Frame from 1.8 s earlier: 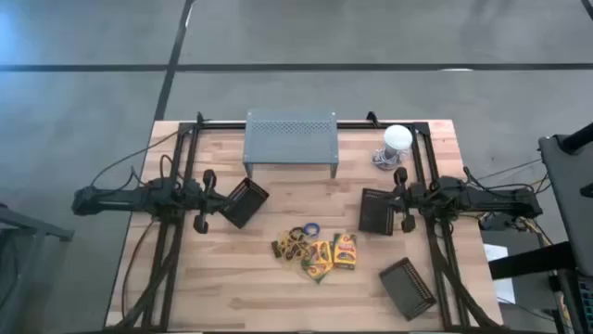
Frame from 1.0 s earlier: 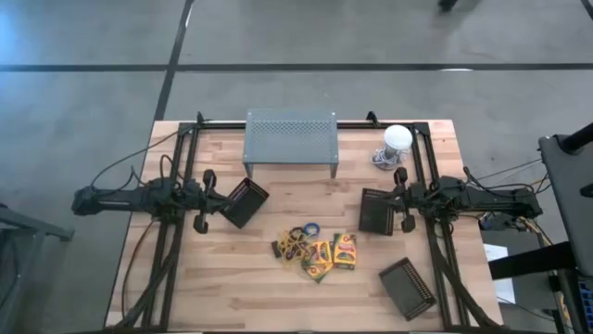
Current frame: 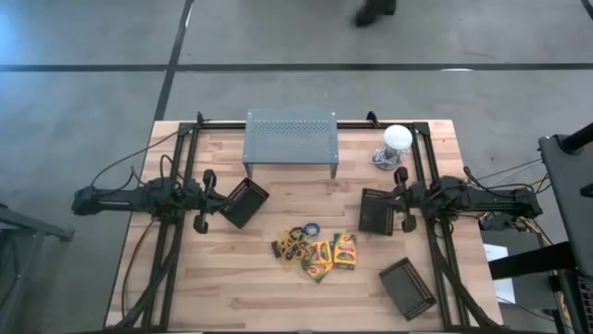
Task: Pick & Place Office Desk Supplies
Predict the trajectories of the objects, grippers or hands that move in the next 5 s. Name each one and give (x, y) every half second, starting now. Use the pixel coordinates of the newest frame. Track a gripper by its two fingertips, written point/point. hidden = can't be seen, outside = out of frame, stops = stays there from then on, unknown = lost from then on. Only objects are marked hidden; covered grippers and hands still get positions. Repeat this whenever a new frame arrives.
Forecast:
black plastic basket: (244, 203) (244, 203) (244, 203) (244, 203) (244, 203) (244, 203) (244, 203) (239, 208) (274, 211) (285, 153) (289, 127)
robot's left gripper: (235, 202)/(235, 203) (235, 202)/(235, 203) (235, 198)/(235, 199) (227, 188)/(227, 189) (259, 207)/(259, 208) (245, 227)/(245, 229) (234, 218)/(232, 229) (237, 225)/(237, 228) (273, 236)/(273, 237) (291, 149)/(291, 150) (292, 149)/(292, 150)
robot's right gripper: (376, 200)/(376, 200) (375, 201)/(375, 200) (370, 194)/(370, 194) (363, 184)/(363, 183) (358, 184)/(358, 183) stops

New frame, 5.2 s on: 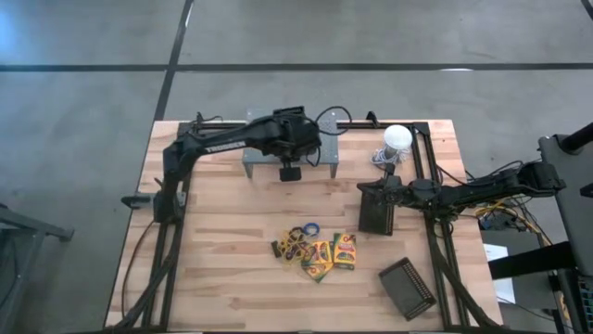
black plastic basket: (377, 212) (377, 212) (377, 212) (377, 212) (377, 212) (377, 212) (377, 212) (377, 212) (377, 212) (372, 214) (360, 209)
robot's left gripper: (292, 150)/(292, 151) (293, 147)/(294, 152) (300, 143)/(301, 149) (290, 173)/(291, 180) (284, 228)/(284, 234) (269, 223)/(270, 229) stops
robot's right gripper: (356, 187)/(356, 186) (356, 187)/(356, 186) (356, 187)/(356, 186) (355, 194)/(355, 194) (351, 210)/(351, 210) (343, 218)/(343, 216) (374, 243)/(375, 230) (377, 247)/(377, 231) (376, 240)/(376, 230) (376, 235)/(376, 235) (365, 233)/(365, 232)

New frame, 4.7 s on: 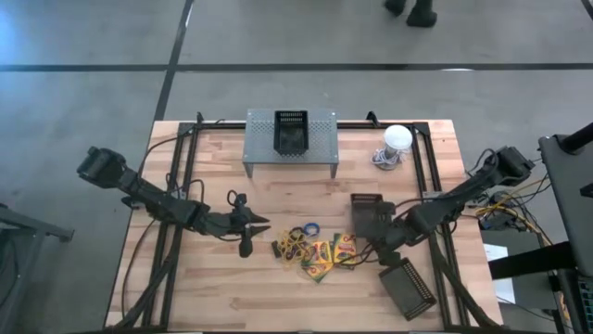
black plastic basket: (368, 216) (354, 204) (346, 189) (337, 171) (322, 166) (325, 147) (327, 136) stops
robot's right gripper: (372, 237)/(372, 236) (360, 230)/(360, 229) (353, 214)/(353, 214) (343, 193)/(343, 192) (328, 191)/(328, 190) (327, 171)/(327, 170) (329, 158)/(329, 158) (327, 155)/(327, 155) (324, 154)/(324, 154) (320, 155)/(320, 149) (330, 186)/(330, 178)

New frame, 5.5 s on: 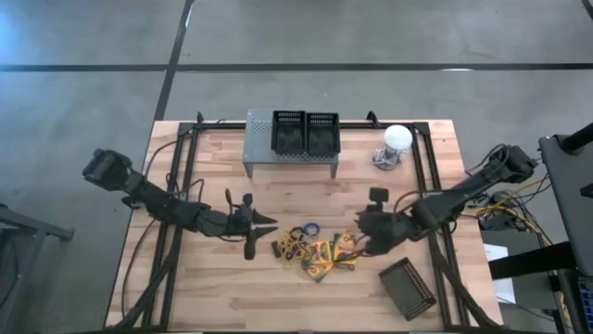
black plastic basket: (408, 289) (408, 289) (408, 289) (407, 288) (394, 268) (374, 236) (364, 229) (364, 229) (363, 228) (355, 225) (347, 222)
robot's left gripper: (279, 223)/(280, 229) (300, 232)/(301, 238) (300, 233)/(301, 239) (300, 233)/(301, 239) (300, 232)/(301, 239) (301, 232)/(302, 238) (326, 239)/(325, 246) (350, 242)/(348, 249) (355, 248)/(352, 257) (354, 246)/(352, 254) (352, 242)/(352, 243)
robot's right gripper: (357, 222)/(358, 217) (379, 249)/(377, 238) (398, 269)/(396, 258) (396, 270)/(393, 261) (372, 248)/(372, 248) (376, 216)/(376, 216) (361, 211)/(362, 206) (365, 193)/(368, 186) (362, 194)/(364, 188) stops

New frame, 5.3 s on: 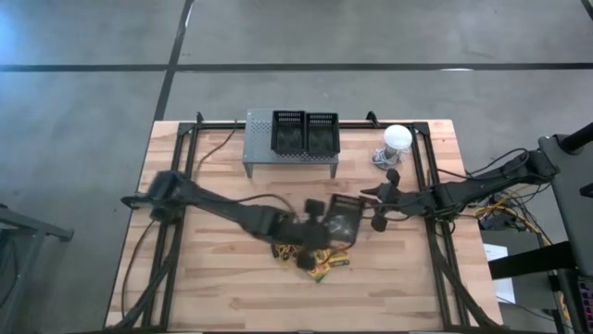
black plastic basket: (343, 220) (273, 178) (245, 135) (248, 135) (252, 134) stops
robot's left gripper: (324, 231)/(324, 232) (248, 191)/(248, 192) (230, 144)/(230, 145) (241, 155)/(241, 156) (244, 155)/(244, 157) (248, 149)/(248, 156) (252, 139)/(253, 149) (260, 147)/(261, 157) (278, 222)/(278, 232) (286, 224)/(288, 234) (296, 219)/(299, 228)
robot's right gripper: (359, 197)/(360, 193) (356, 197)/(357, 194) (356, 197)/(357, 194) (356, 197)/(357, 194) (356, 197)/(357, 194) (356, 197)/(357, 194) (356, 197)/(357, 194) (356, 197)/(357, 194) (353, 208)/(353, 204) (357, 251)/(352, 241) (356, 268)/(351, 255)

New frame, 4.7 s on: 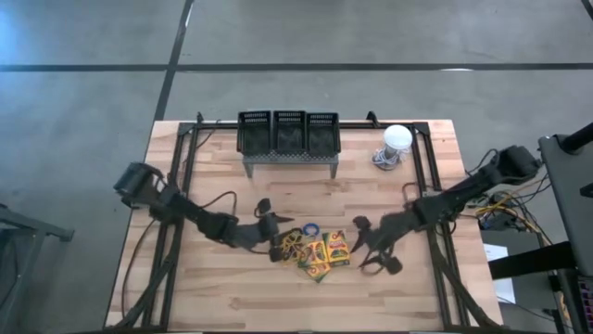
yellow crayon box: (336, 249) (336, 249) (336, 249) (335, 239) (333, 233) (331, 227) stops
robot's left gripper: (296, 219)/(298, 228) (296, 219)/(299, 228) (296, 219)/(299, 227) (296, 219)/(299, 227) (296, 218)/(299, 227) (304, 227)/(305, 236) (319, 223)/(318, 235) (319, 225)/(318, 243) (320, 224)/(320, 238) (322, 228)/(322, 238) (329, 228)/(329, 233)
robot's right gripper: (359, 267)/(352, 255) (351, 276)/(347, 263) (344, 270)/(339, 257) (338, 255)/(336, 243) (338, 243)/(337, 236) (338, 234)/(338, 234) (335, 224)/(335, 224) (327, 226)/(327, 226) (343, 239)/(343, 238) (344, 250)/(343, 240) (344, 247)/(342, 233)

